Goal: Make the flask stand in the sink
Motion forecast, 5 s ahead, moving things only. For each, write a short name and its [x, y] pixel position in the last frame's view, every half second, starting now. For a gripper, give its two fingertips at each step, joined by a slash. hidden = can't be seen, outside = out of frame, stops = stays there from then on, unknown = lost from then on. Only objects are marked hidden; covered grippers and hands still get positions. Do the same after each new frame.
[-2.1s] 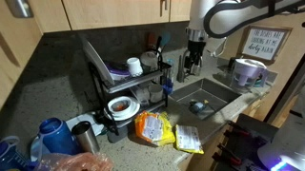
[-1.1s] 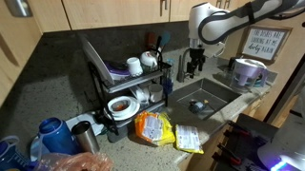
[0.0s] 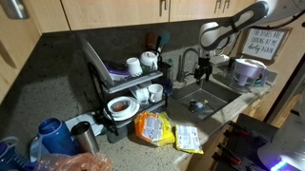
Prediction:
gripper: [206, 81]/[198, 84] [206, 82]/[198, 85] [206, 85]/[199, 87] [206, 86]/[199, 86] [209, 88]/[203, 88] [211, 93]/[204, 92] [210, 95]/[203, 94] [208, 96]/[202, 95] [206, 97]/[202, 97] [206, 102]/[203, 101] [202, 105]/[199, 103]

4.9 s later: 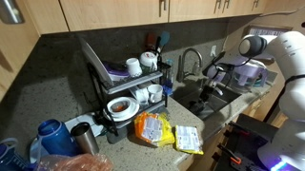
dark flask with loop handle: [197, 107] [196, 106] [196, 104] [195, 99] [191, 98] [191, 99] [191, 102] [192, 104] stops
gripper: [203, 104]/[200, 103] [199, 105]/[198, 104] [199, 102]/[198, 101] [198, 95]/[197, 95] [193, 94]/[193, 94] [190, 97]/[190, 97] [192, 101]/[191, 102] [193, 103]/[192, 104] [193, 104]/[193, 105] [194, 100]/[191, 103] [194, 94]/[190, 100]

